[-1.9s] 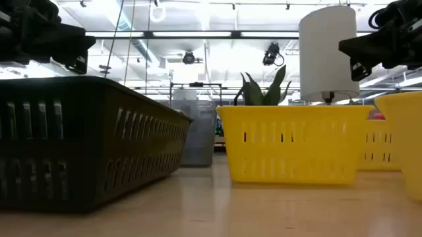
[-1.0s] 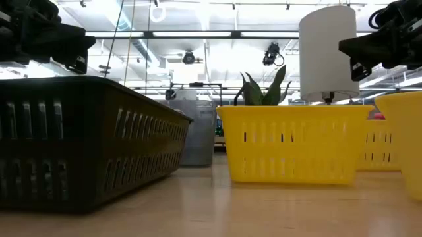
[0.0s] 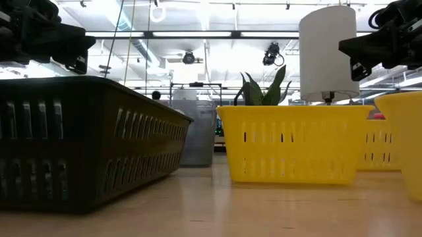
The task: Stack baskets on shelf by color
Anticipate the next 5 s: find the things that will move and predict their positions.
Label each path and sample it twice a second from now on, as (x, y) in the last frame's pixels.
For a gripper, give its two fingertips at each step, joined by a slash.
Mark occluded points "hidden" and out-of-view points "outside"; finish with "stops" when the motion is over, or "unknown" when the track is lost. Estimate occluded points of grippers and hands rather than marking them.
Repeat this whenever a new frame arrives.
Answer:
robot's right gripper: (338, 46)/(338, 46) (338, 45)/(337, 46) (328, 36)/(328, 37) (330, 29)/(330, 29) (335, 56)/(334, 57) (364, 92)/(363, 94) (409, 109)/(398, 112) outside outside outside outside

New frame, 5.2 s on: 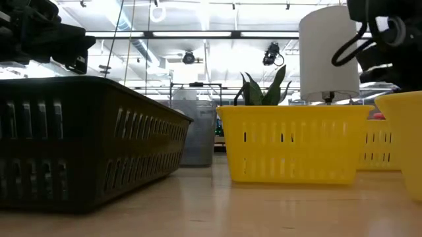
black slotted basket: hidden (390, 80) (376, 99) (378, 126) (378, 133) hidden hidden hidden hidden hidden hidden
robot's right gripper: outside (370, 81)/(370, 81) (355, 97)/(354, 97) (362, 118)/(361, 117) (363, 121)/(356, 119) (350, 105)/(342, 105) (345, 96)/(333, 99) (365, 82)/(347, 90) outside/(418, 84) outside outside

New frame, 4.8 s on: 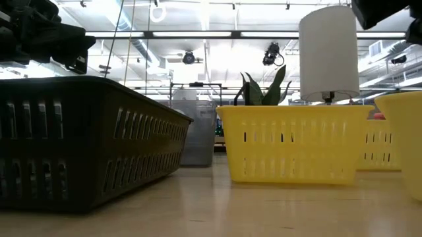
yellow slotted basket: (411, 142) (411, 142) (414, 140) (419, 132) hidden hidden hidden hidden (355, 89) (370, 115) (381, 137)
robot's right gripper: outside outside outside outside outside outside outside (346, 90)/(346, 90) (324, 95)/(323, 95) (343, 112)/(342, 112) (370, 113)/(361, 115)

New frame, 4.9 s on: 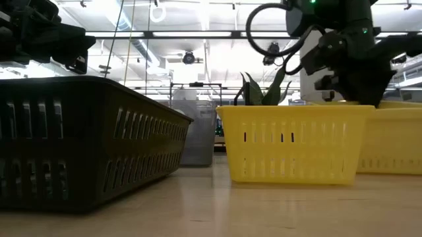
yellow slotted basket: (293, 144) (293, 144) (293, 144) (293, 144) (301, 144) (313, 97) (325, 50) (351, 86) (376, 122) (381, 129) (381, 129)
robot's right gripper: (369, 119)/(361, 121) (314, 89)/(308, 94) (268, 84)/(264, 91) (264, 134)/(256, 133) (265, 157)/(260, 156) (262, 107)/(262, 108) (301, 71)/(301, 71) (338, 97)/(338, 97) (342, 109)/(338, 111) (324, 79)/(320, 84) (302, 47)/(297, 57)

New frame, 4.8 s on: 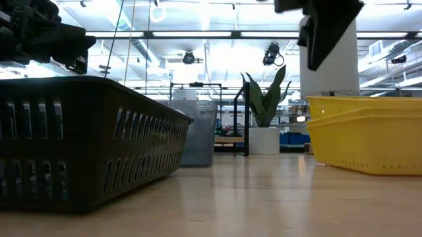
black slotted basket: (86, 143) (86, 143) (86, 143) (86, 143) (85, 143) (84, 142) (86, 142) (112, 107) (168, 18) (278, 24) (347, 55)
robot's right gripper: (316, 63)/(312, 70) (249, 2)/(246, 21) outside (172, 3)/(166, 27) (207, 104)/(172, 99) (203, 125)/(166, 113) (178, 161)/(150, 147) (174, 162)/(171, 160) (207, 28)/(207, 28) (304, 39)/(304, 39) (359, 62)/(359, 62)

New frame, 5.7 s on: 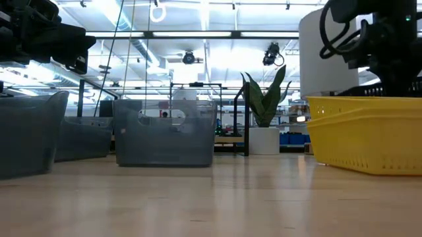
yellow slotted basket: (381, 129) (381, 129) (381, 129) (381, 129) (382, 118) (388, 128) (389, 132) (389, 132) (389, 132) (363, 105) (337, 78)
yellow slotted basket: (381, 138) (381, 138) (381, 138) (381, 138) (382, 123) (388, 132) (389, 136) (389, 136) (389, 136) (363, 109) (336, 82)
yellow slotted basket: (381, 143) (381, 143) (381, 143) (381, 143) (382, 128) (388, 137) (389, 140) (389, 140) (389, 140) (362, 113) (335, 87)
robot's right gripper: (398, 103)/(398, 103) (399, 115)/(395, 115) (397, 116)/(391, 115) (336, 84)/(334, 85) (325, 133)/(323, 130) (318, 98)/(316, 98) (394, 83)/(378, 89) outside/(396, 77) outside/(415, 121) outside/(417, 162) outside

